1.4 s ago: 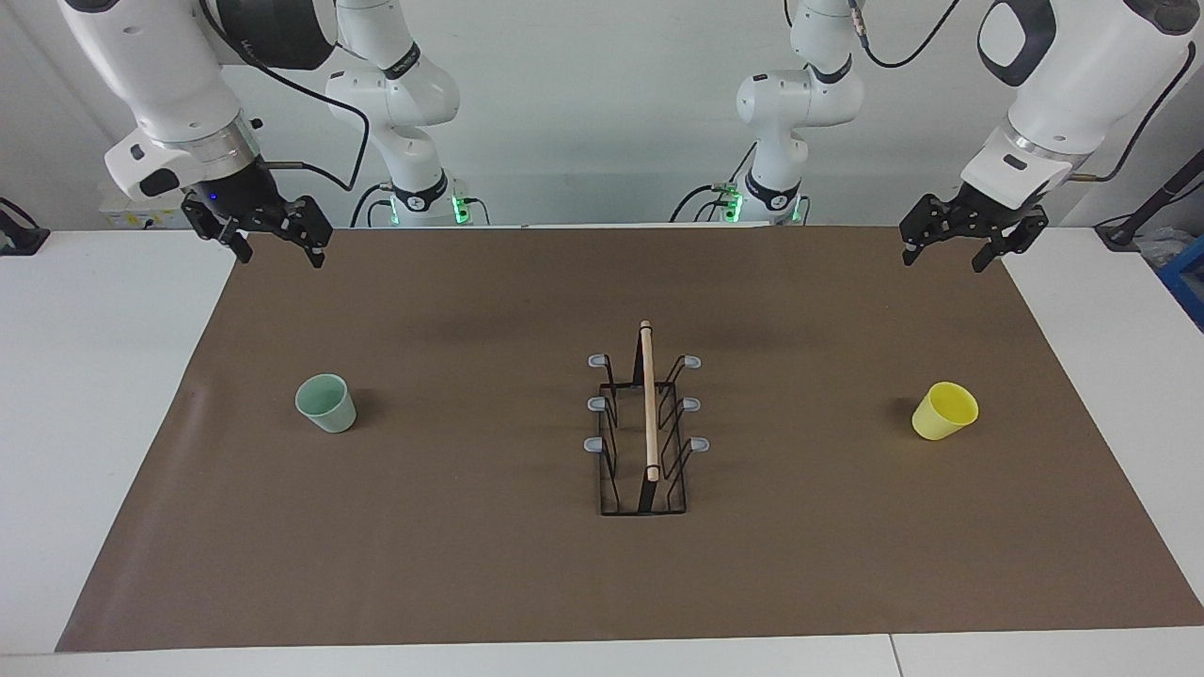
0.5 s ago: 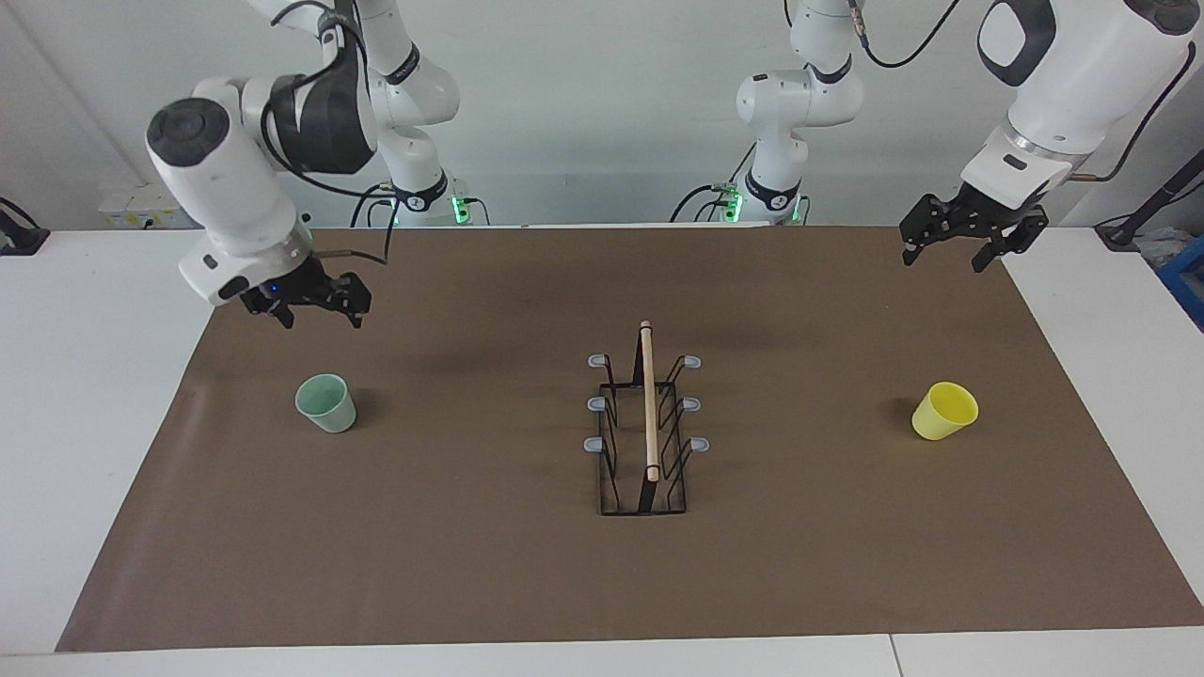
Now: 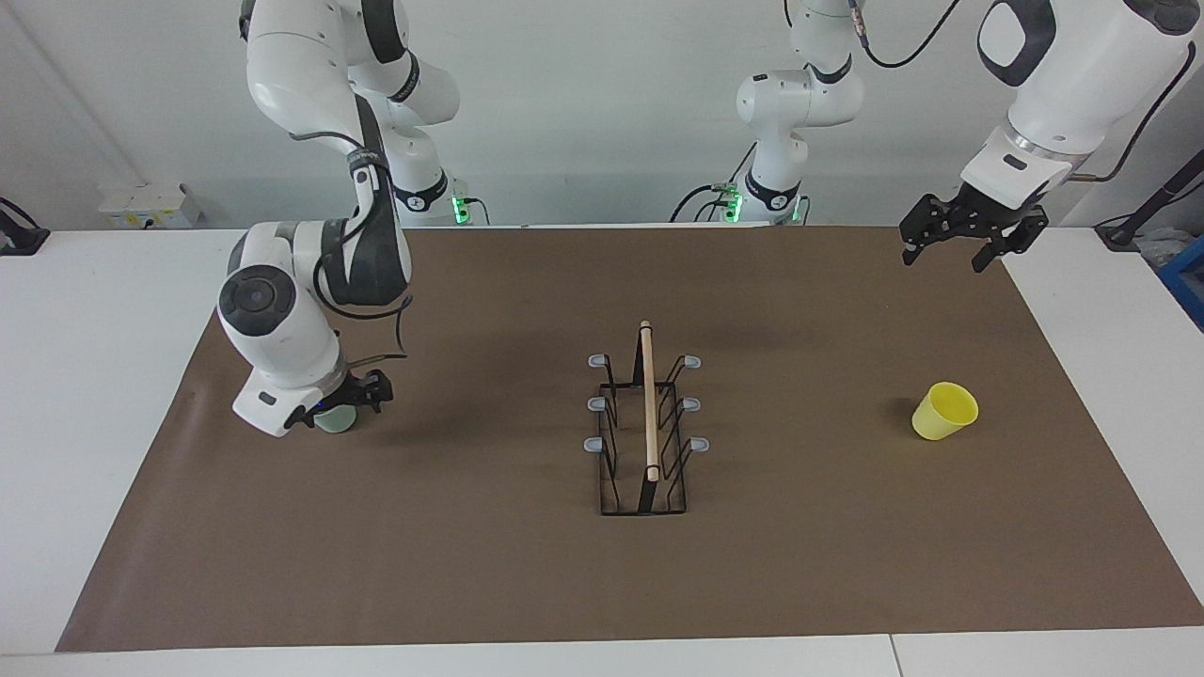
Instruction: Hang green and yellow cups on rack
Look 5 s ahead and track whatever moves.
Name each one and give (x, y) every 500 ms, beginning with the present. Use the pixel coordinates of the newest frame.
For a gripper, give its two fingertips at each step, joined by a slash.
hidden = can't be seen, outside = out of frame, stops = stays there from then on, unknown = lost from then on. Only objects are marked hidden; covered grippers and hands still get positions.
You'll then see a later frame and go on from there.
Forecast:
green cup: (325, 402) (322, 402) (319, 401) (318, 401) (317, 400) (311, 399) (308, 401) (333, 402) (398, 390) (451, 383) (488, 375)
robot's left gripper: (911, 260)/(976, 265) (911, 260)/(976, 265) (911, 260)/(976, 266) (914, 260)/(979, 265) (962, 282)/(1020, 282) (1018, 345)/(1054, 328) (1041, 406)/(1054, 375) (1059, 427)/(1042, 389) (1041, 425)/(1012, 383) (1020, 419)/(988, 377) (1017, 424)/(979, 383)
robot's right gripper: (313, 422)/(374, 409) (328, 453)/(373, 417) (324, 442)/(349, 398) (328, 436)/(344, 392) (325, 428)/(333, 384) (303, 429)/(308, 394) (297, 428)/(309, 397) (326, 413)/(351, 386) (380, 399)/(411, 372) (436, 403)/(468, 373) (485, 397)/(513, 362)

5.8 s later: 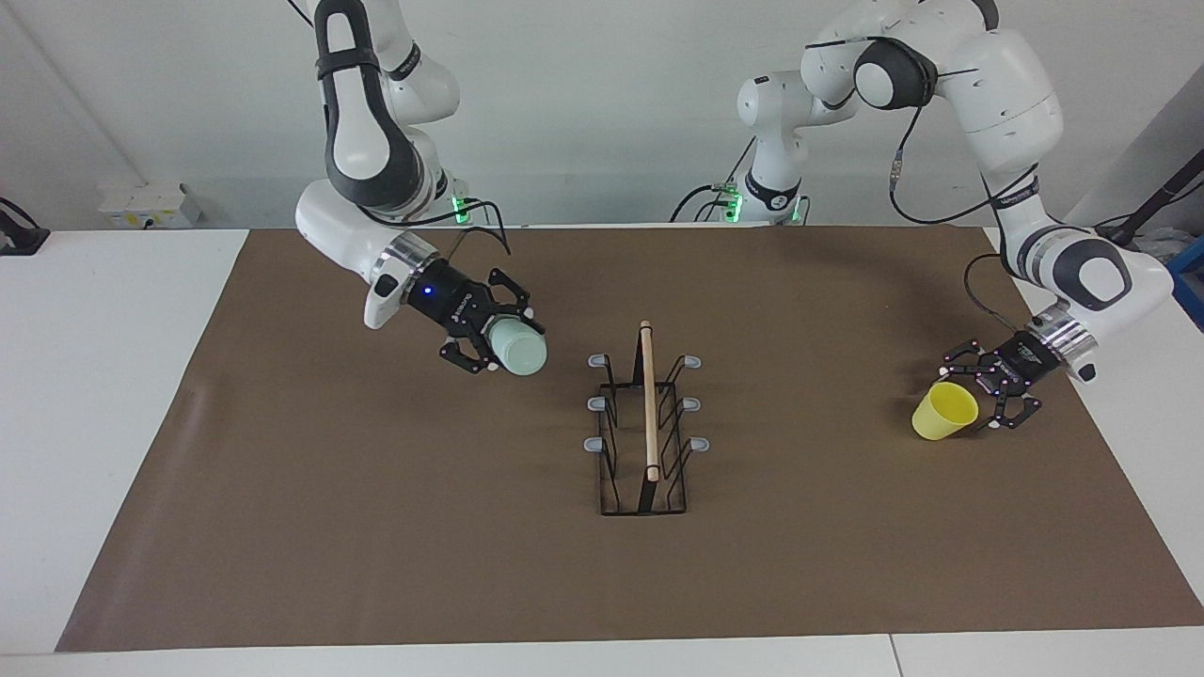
green cup: (515, 344) (575, 327) (585, 335) (592, 338) (597, 346) (600, 357) (594, 373) stops
yellow cup: (944, 410) (943, 410) (944, 410) (964, 407) (972, 400) (936, 376) (851, 366) (764, 376) (741, 367) (725, 358) (714, 354)
robot's left gripper: (967, 435)/(928, 395) (952, 442)/(913, 402) (945, 439)/(917, 410) (974, 440)/(946, 410) (982, 436)/(962, 404) (939, 409)/(938, 379) (849, 389)/(867, 363) (759, 402)/(783, 383) (733, 392)/(762, 377) (718, 381)/(750, 370) (710, 379)/(742, 367)
robot's right gripper: (548, 362)/(572, 328) (578, 359)/(605, 326) (585, 364)/(612, 332) (592, 365)/(619, 334) (596, 372)/(622, 342) (597, 384)/(623, 355) (585, 388)/(623, 347) (569, 380)/(611, 341) (510, 401)/(554, 365) (447, 416)/(486, 373) (404, 414)/(438, 366)

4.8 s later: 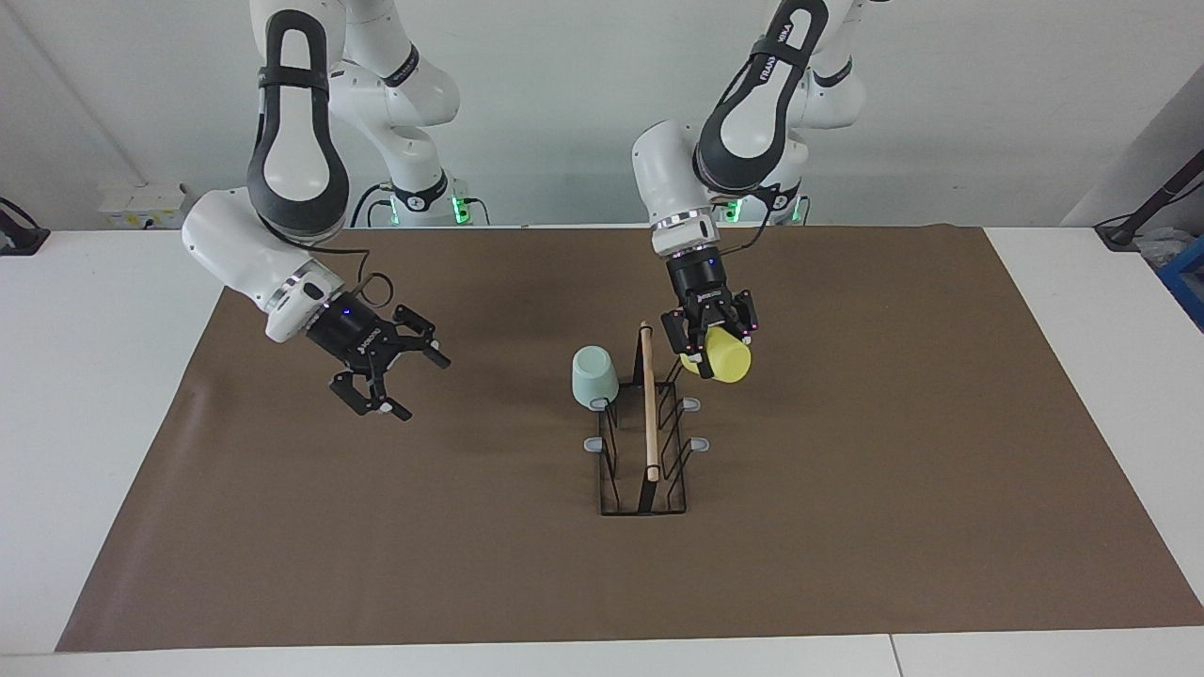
yellow cup: (719, 354) (705, 354) (695, 366) (687, 380) stops
robot's left gripper: (713, 379)/(745, 367) (698, 379)/(730, 366) (682, 371)/(727, 353) (703, 375)/(751, 354) (743, 387)/(799, 365) (799, 373)/(863, 362) (854, 322)/(917, 322) (891, 275)/(956, 278) (924, 251)/(991, 259) (903, 249)/(969, 255) (897, 250)/(961, 253)
robot's right gripper: (412, 416)/(447, 368) (371, 402)/(410, 356) (334, 391)/(389, 358) (308, 339)/(377, 325) (294, 254)/(364, 252) (279, 260)/(345, 262) (262, 267)/(330, 271) (262, 267)/(330, 271) (262, 267)/(330, 271) (262, 267)/(330, 271) (282, 267)/(348, 268)

